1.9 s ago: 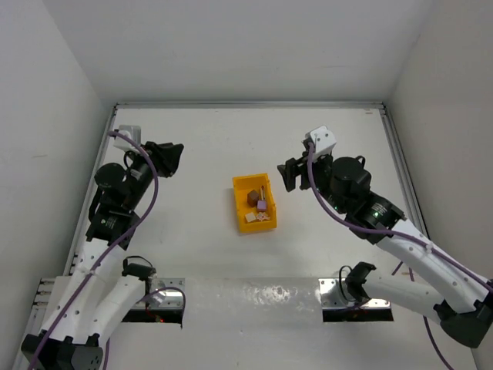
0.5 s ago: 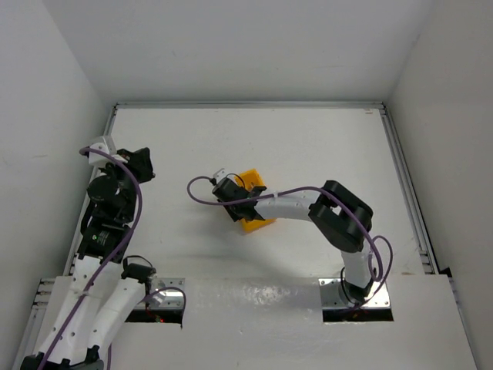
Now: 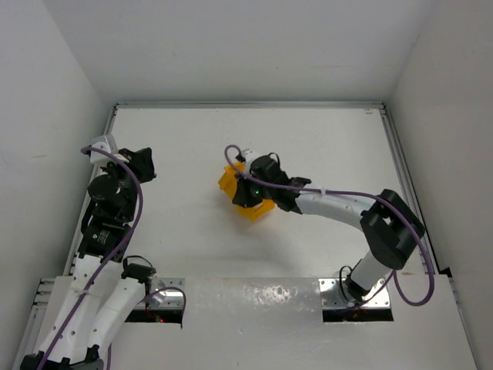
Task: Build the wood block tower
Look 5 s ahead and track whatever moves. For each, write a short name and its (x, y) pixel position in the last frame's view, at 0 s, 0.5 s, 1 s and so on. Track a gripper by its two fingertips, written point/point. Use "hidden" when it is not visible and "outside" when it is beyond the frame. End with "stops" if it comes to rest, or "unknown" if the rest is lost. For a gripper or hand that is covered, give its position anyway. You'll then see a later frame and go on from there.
yellow plastic bin: (246, 192) (247, 189) (239, 195) (233, 189) (233, 195) (225, 190) (228, 198) (226, 193) (222, 192) (219, 192) (249, 157)
light wood cube: hidden hidden (257, 210) (271, 210) (281, 210) (281, 210) (281, 210) (281, 210) (281, 210) hidden (281, 210)
small orange wooden figure: hidden hidden hidden hidden hidden hidden hidden hidden (233, 214) (268, 239) (281, 248)
robot's left gripper: (147, 148)/(148, 148) (148, 148)/(149, 147) (148, 148)/(150, 148) (150, 148)/(151, 148) (154, 148)/(155, 148) (157, 149)/(158, 148) (159, 149)/(161, 149) (161, 149)/(162, 148) (158, 151)/(168, 149) stops
robot's right gripper: (235, 199)/(236, 199) (238, 191)/(239, 191) (233, 188)/(233, 189) (229, 184)/(229, 185) (227, 192)/(227, 193) (220, 186)/(220, 187) (219, 191)/(219, 192) (221, 189)/(221, 190) (217, 188)/(218, 189) (214, 186)/(214, 187) (222, 161)/(222, 161)

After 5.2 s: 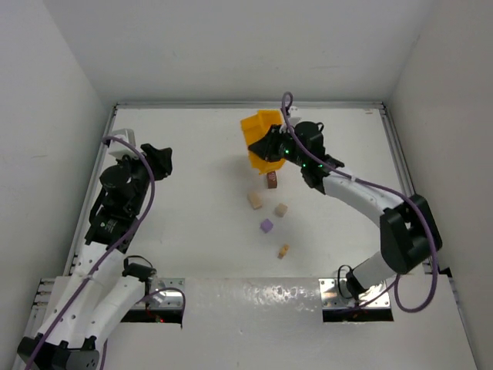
yellow plastic bin: (263, 141) (317, 148) (334, 160) (334, 165) stops
light wood rectangular block: (254, 200) (254, 200) (254, 200) (254, 200) (254, 200) (254, 200) (254, 200) (254, 200) (254, 200) (251, 207) (248, 213)
robot's left gripper: (156, 149)/(167, 148) (155, 149)/(165, 148) (155, 149)/(165, 148) (156, 149)/(165, 148) (160, 148)/(161, 148) (161, 148)/(161, 148) (166, 149)/(166, 149) stops
robot's right gripper: (249, 147)/(251, 147) (315, 167)/(317, 166) (320, 168)/(321, 168) (318, 168)/(326, 167) (318, 146)/(318, 146) (282, 204)/(282, 204) (275, 220)/(275, 220) (262, 200)/(262, 200) (251, 197)/(258, 193) (248, 198)/(252, 196) (247, 210)/(254, 204)

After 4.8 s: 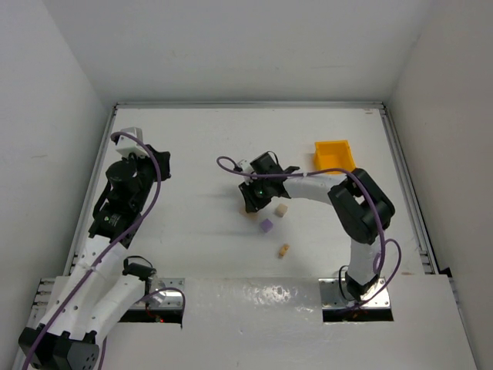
dark brown block: hidden hidden hidden hidden hidden hidden hidden (272, 179) (272, 179) (274, 180) (256, 202)
robot's right gripper: (248, 209)/(251, 207) (247, 215)/(247, 215) (252, 220)/(252, 220) (255, 216)/(255, 216) (247, 220)/(247, 220) (243, 220)/(243, 220) (243, 219)/(244, 219) (265, 168)/(279, 164) (266, 172)/(278, 169) (270, 174)/(275, 173) (252, 195)/(258, 194)

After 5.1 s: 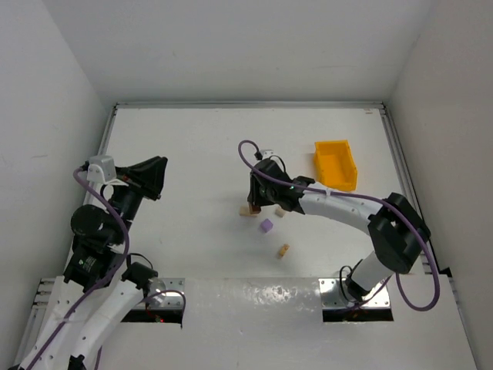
robot's left gripper: (163, 155)/(166, 155) (162, 164)/(167, 164) (160, 174)/(164, 175) (160, 175)/(165, 176) (160, 175)/(165, 176) (160, 176)/(165, 177) (160, 176)/(165, 177) (160, 176)/(165, 177) (164, 176)/(169, 177) (200, 186)/(200, 186) (215, 199)/(215, 199)
robot's right gripper: (252, 197)/(257, 196) (249, 194)/(255, 195) (247, 198)/(253, 199) (245, 201)/(251, 202) (247, 202)/(253, 203) (247, 202)/(253, 203) (247, 203)/(253, 204) (245, 203)/(257, 204) (240, 198)/(258, 199) (264, 200)/(264, 200) (263, 206)/(263, 206)

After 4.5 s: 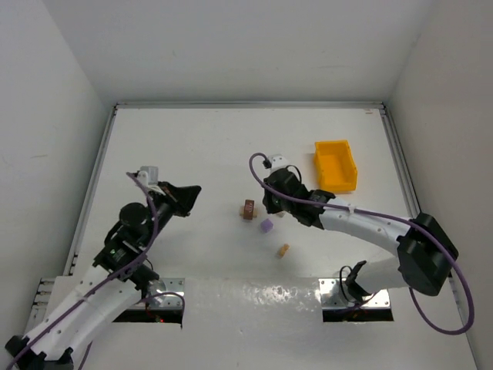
robot's left gripper: (200, 186)/(200, 186) (215, 199)/(215, 199) (224, 206)/(224, 206) (231, 208)/(231, 208) (234, 210)/(234, 210) (236, 211)/(236, 211) (237, 211)/(237, 211) (235, 204)/(235, 204) (213, 179)/(213, 179) (194, 185)/(196, 185) (194, 188)/(196, 188)
robot's right gripper: (265, 200)/(265, 200) (263, 206)/(263, 206) (257, 210)/(257, 210) (258, 216)/(258, 216) (256, 219)/(256, 219) (257, 217)/(257, 217) (257, 216)/(257, 216) (258, 209)/(259, 208) (265, 220)/(276, 213) (264, 227)/(275, 220) (267, 225)/(273, 222)

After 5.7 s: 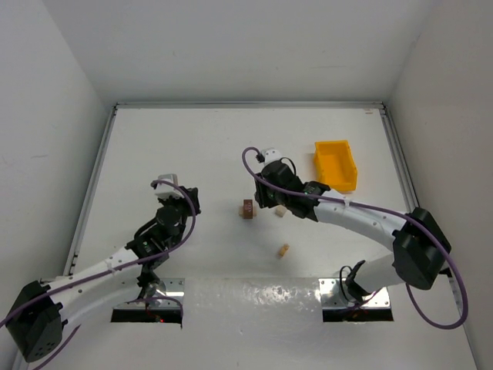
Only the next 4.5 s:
robot's right gripper: (258, 196)/(264, 194) (253, 199)/(260, 198) (248, 201)/(254, 200) (247, 203)/(253, 203) stops

